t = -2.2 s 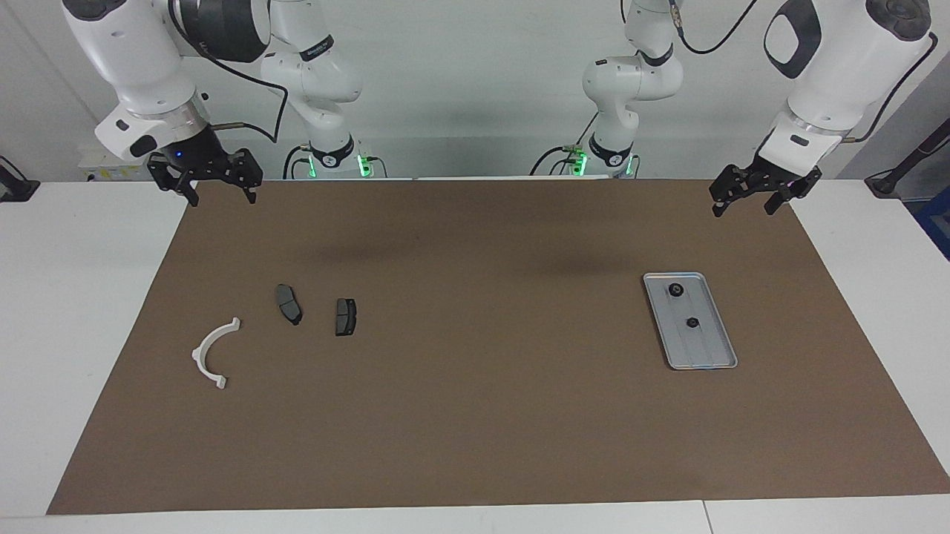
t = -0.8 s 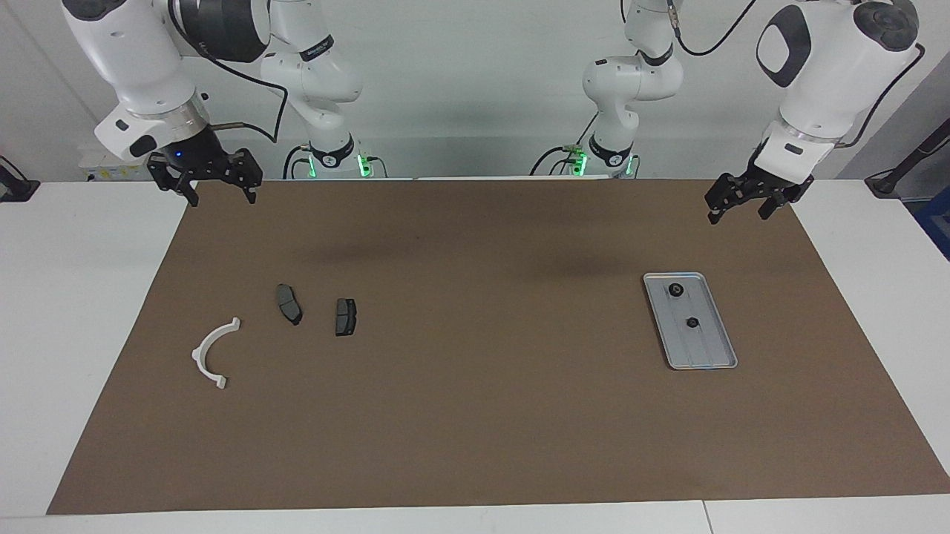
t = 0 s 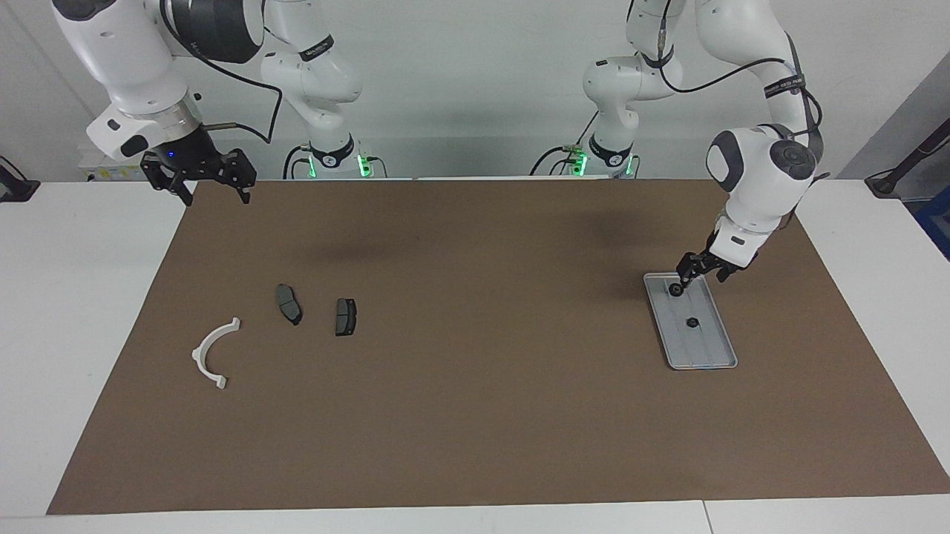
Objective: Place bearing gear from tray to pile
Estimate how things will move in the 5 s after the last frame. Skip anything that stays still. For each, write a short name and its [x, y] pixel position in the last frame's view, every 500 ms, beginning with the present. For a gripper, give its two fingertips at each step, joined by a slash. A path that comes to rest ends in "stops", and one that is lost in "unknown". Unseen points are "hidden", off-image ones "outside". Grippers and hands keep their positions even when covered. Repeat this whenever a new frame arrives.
larger black bearing gear: [675, 289] [675, 289] [675, 289] [675, 289] [675, 289] [633, 296] [550, 307] [502, 316] stops
robot's left gripper: [687, 285]/[721, 279] [673, 293]/[702, 287] [669, 292]/[698, 286] [666, 294]/[693, 288] [671, 295]/[684, 291] [648, 302]/[661, 297] [537, 315]/[549, 308] [503, 324]/[514, 317] [499, 321]/[512, 313] [525, 322]/[555, 300] [637, 305]/[670, 292]
robot's right gripper: [190, 201]/[243, 199] [192, 201]/[245, 199] [191, 201]/[245, 199] [191, 201]/[245, 199] [192, 201]/[245, 199] [192, 201]/[245, 199] [191, 203]/[244, 201] [179, 205]/[233, 202] [180, 206]/[234, 203] [181, 207]/[234, 203] [186, 247]/[240, 242]

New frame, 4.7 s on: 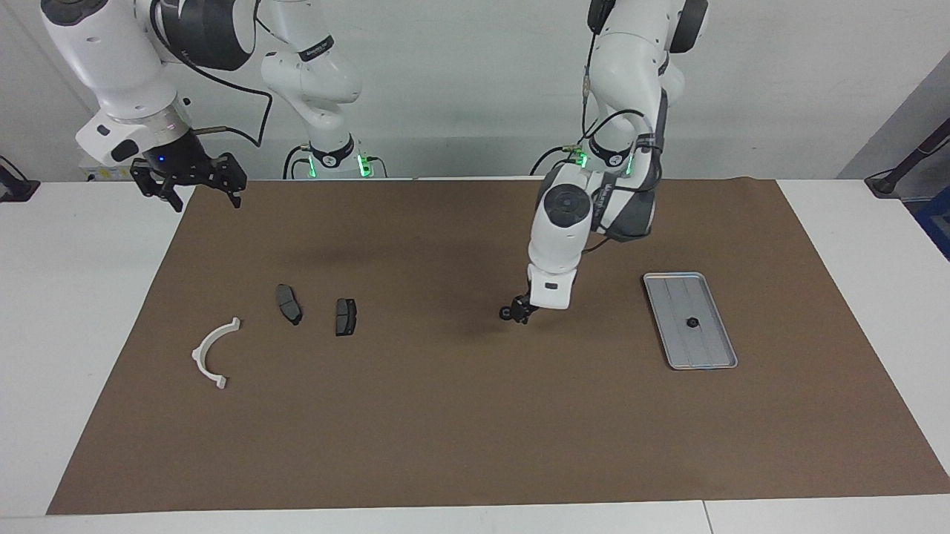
robot's left gripper: [572, 312]/[605, 291] [663, 308]/[693, 298] [683, 318]/[712, 313] [687, 324]/[716, 321] [682, 324]/[710, 321] [681, 324]/[706, 321] [682, 324]/[703, 322] [682, 324]/[702, 323] [686, 325]/[696, 324] [690, 316]/[699, 315] [697, 306]/[706, 304]
robot's right gripper: [180, 214]/[234, 210] [211, 274]/[265, 269] [380, 294]/[428, 297] [467, 280]/[511, 279] [482, 293]/[523, 290] [476, 296]/[515, 293] [477, 300]/[516, 297] [484, 308]/[523, 304] [488, 309]/[527, 306] [491, 311]/[526, 308] [501, 312]/[517, 311]

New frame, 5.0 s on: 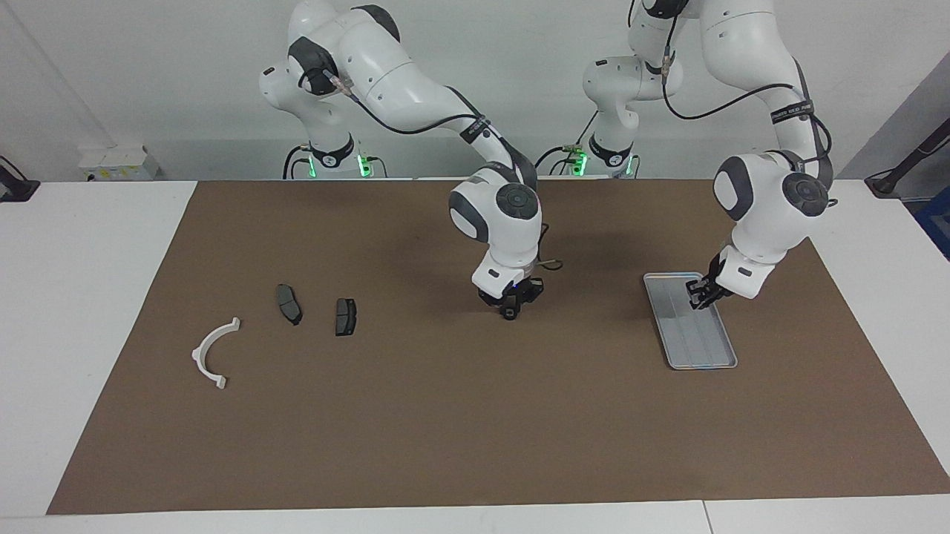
larger black bearing gear: [509, 313] [486, 317] [311, 333] [268, 345] [267, 350] stops
smaller black bearing gear: [698, 304] [661, 307] [571, 303] [510, 311] stops
robot's left gripper: [697, 306]/[706, 304] [664, 310]/[673, 307] [574, 306]/[582, 302] [499, 317]/[507, 312] [498, 315]/[506, 310] [511, 323]/[538, 304] [651, 286]/[685, 266] [730, 226]/[767, 211] [747, 213]/[787, 202] [741, 221]/[784, 212] [737, 222]/[781, 213]
robot's right gripper: [502, 312]/[516, 310] [484, 314]/[498, 314] [303, 329]/[321, 326] [251, 345]/[268, 341] [259, 351]/[275, 347] [262, 347]/[278, 343] [258, 348]/[286, 341] [282, 334]/[328, 328] [400, 295]/[446, 295] [479, 286]/[521, 286] [487, 301]/[524, 301]

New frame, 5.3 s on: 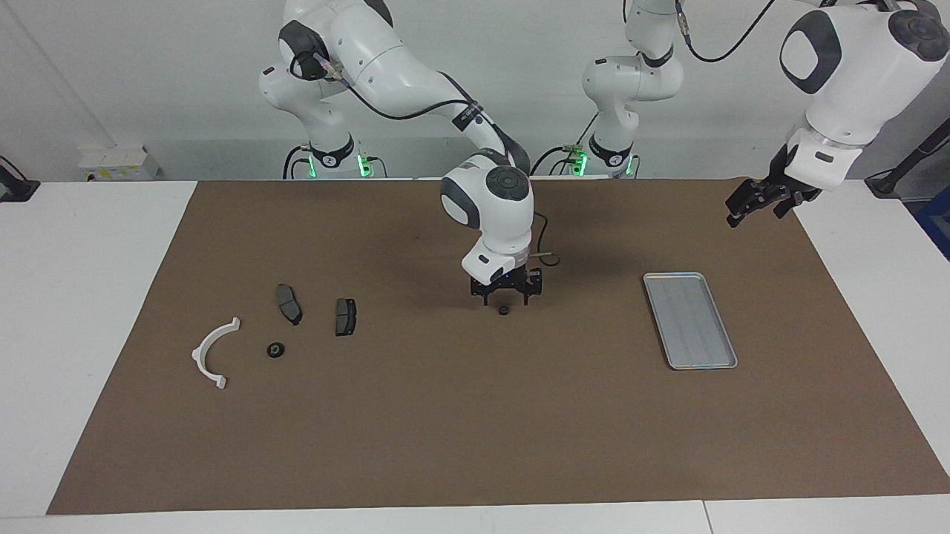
smaller black bearing gear: [503, 310] [502, 310] [470, 317] [439, 325] [349, 344] [286, 357] [299, 353] stops
robot's left gripper: [735, 221]/[778, 212] [730, 221]/[774, 213] [723, 219]/[768, 212] [709, 219]/[756, 213] stops
robot's right gripper: [487, 306]/[523, 306] [488, 309]/[520, 309] [492, 313]/[502, 313] [411, 330]/[423, 329] [272, 359]/[284, 357] [286, 355]/[297, 352] [297, 355]/[308, 352] [299, 353]/[310, 351] [300, 352]/[312, 350] [288, 343]/[331, 338] [195, 279]/[253, 278]

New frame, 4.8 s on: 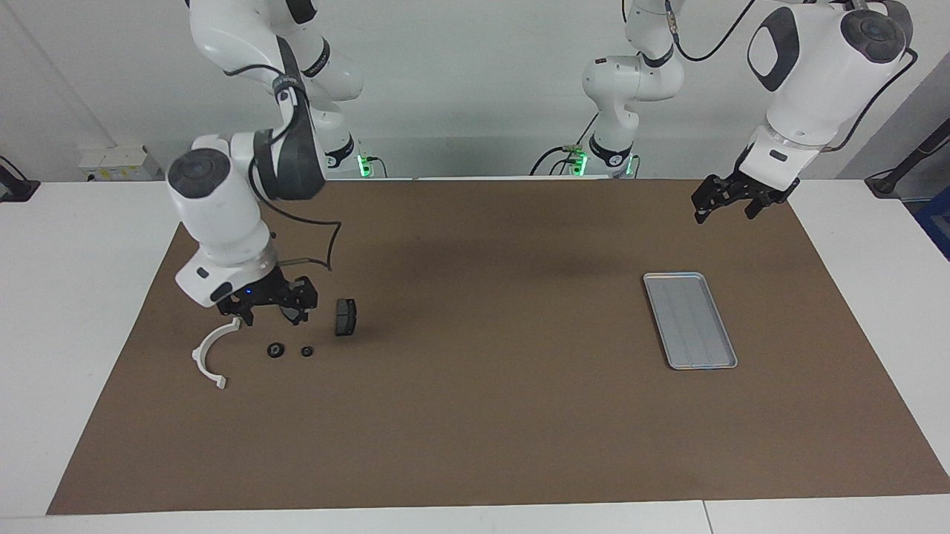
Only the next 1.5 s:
robot's right gripper: [251, 321]/[302, 317] [148, 222]/[211, 224] [181, 180]/[236, 180] [200, 192]/[252, 193]

